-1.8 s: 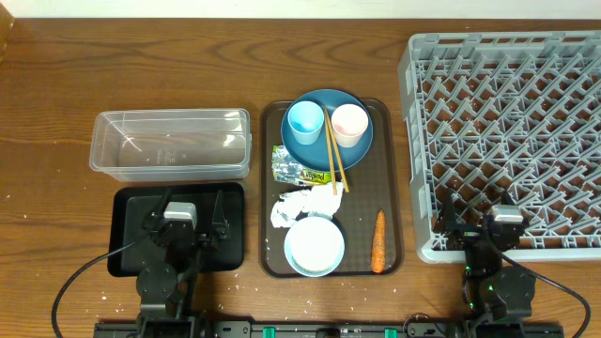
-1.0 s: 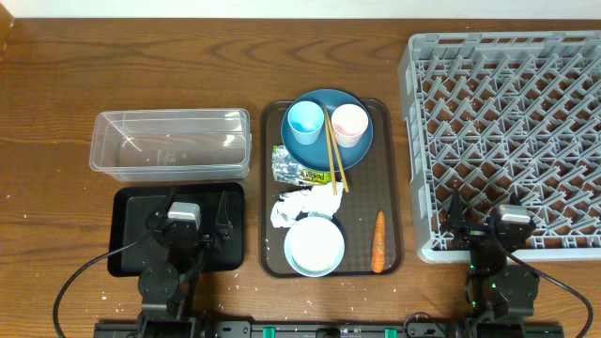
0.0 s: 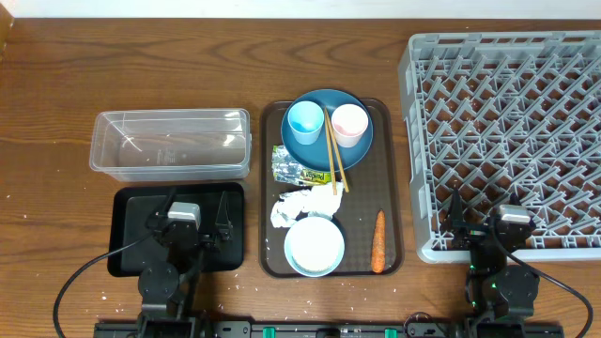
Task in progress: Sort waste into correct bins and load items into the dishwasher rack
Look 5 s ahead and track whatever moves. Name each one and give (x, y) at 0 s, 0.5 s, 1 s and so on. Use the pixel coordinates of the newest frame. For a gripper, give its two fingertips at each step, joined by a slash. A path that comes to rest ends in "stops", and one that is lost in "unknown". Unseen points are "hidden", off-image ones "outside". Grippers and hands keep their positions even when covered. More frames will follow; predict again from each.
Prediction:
robot's left gripper: (177, 189)/(224, 194) (177, 189)/(224, 194) (177, 189)/(224, 194) (177, 189)/(224, 194) (177, 189)/(224, 194) (177, 189)/(224, 194) (177, 189)/(224, 194) (177, 189)/(224, 194) (191, 193)/(237, 203) (186, 190)/(236, 202) (208, 181)/(249, 182)

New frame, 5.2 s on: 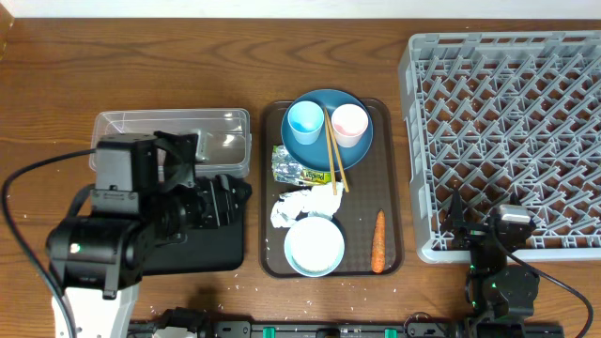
twisted crumpled white napkin: (289, 207) (289, 207) (289, 207) (289, 207) (289, 209) (275, 189) (238, 135) hidden (212, 147) stops
robot's left gripper: (225, 191)/(250, 190) (250, 208)/(269, 208) (260, 213)/(280, 213) (268, 215)/(286, 214) (275, 218)/(284, 218) (276, 217)/(277, 217) (247, 164)/(248, 164) (194, 136)/(195, 136) (196, 148)/(202, 145) (193, 145)/(215, 136) (259, 175)/(282, 173)

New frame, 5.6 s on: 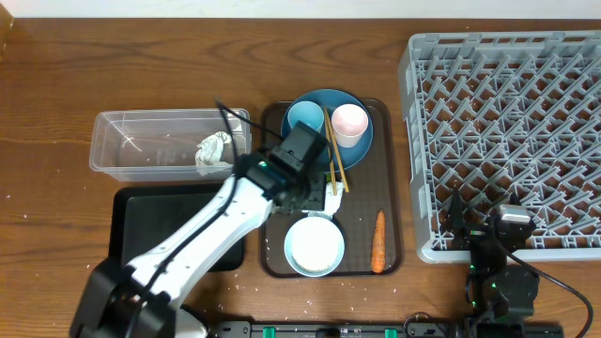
wadded white napkin: (323, 200) (323, 200) (323, 200) (323, 200) (323, 200) (323, 200) (322, 200) (322, 200) hidden (311, 198) (293, 184)
robot's left gripper: (300, 194)/(323, 196) (310, 199)/(332, 201) (304, 194)/(327, 196) (304, 192)/(327, 194) (306, 198)/(328, 200) (311, 198)/(334, 200) (312, 198)/(335, 200) (313, 199)/(336, 201) (320, 207)/(322, 208) (319, 200)/(320, 200) (279, 169)/(280, 169)

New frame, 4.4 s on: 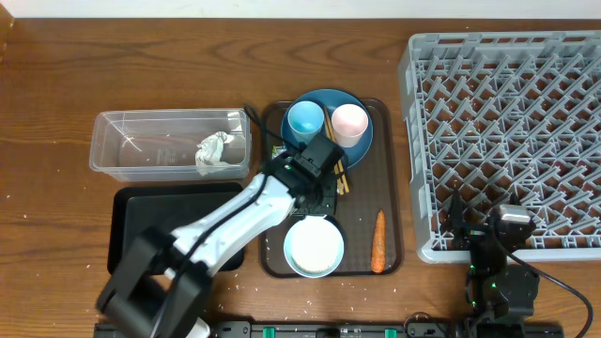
wadded white napkin: (316, 201) (293, 184) hidden hidden (232, 150) stops
robot's left gripper: (320, 202)/(321, 203) (293, 178)/(294, 178) (221, 146)/(222, 146) (211, 142)/(214, 140) (204, 145)/(223, 135) (247, 177)/(267, 170) (274, 190)/(293, 182) (280, 190)/(299, 182) (281, 190)/(299, 182) (281, 186)/(299, 179) (281, 190)/(296, 184)

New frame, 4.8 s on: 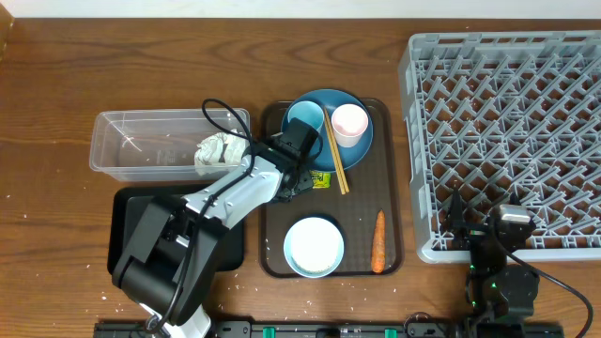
green and silver foil wrapper: (299, 171) (296, 177) (295, 181) (294, 182) (294, 182) (296, 182) (300, 183) (300, 185) (296, 186) (287, 182) (242, 140)
robot's left gripper: (281, 188)/(298, 182) (280, 193)/(292, 189) (276, 188)/(289, 184) (266, 196)/(295, 186) (274, 198)/(301, 186) (283, 198)/(305, 189) (289, 197)/(303, 192) (294, 197)/(295, 197) (293, 193)/(294, 193) (286, 187)/(287, 187) (255, 162)/(256, 162)

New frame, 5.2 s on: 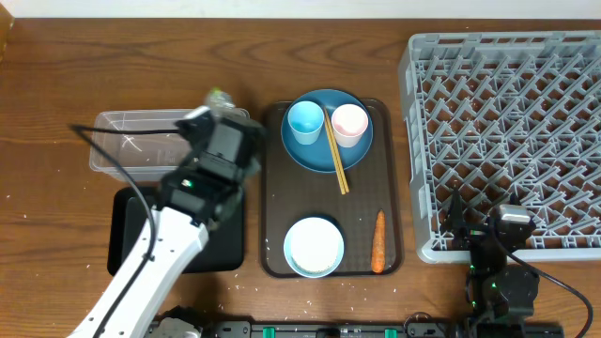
green and silver foil wrapper: (214, 114) (188, 110) (198, 129) (206, 144) (206, 146) (204, 146) (202, 146) (186, 146) hidden (160, 155) (160, 155)
robot's left gripper: (222, 151)/(223, 150) (199, 142)/(199, 141) (199, 156)/(210, 142) (192, 141)/(209, 124) (190, 130)/(191, 129) (185, 143)/(186, 143) (187, 147)/(189, 147) (179, 132)/(180, 131) (214, 166)/(216, 166) (289, 213)/(291, 213) (348, 243)/(354, 245)

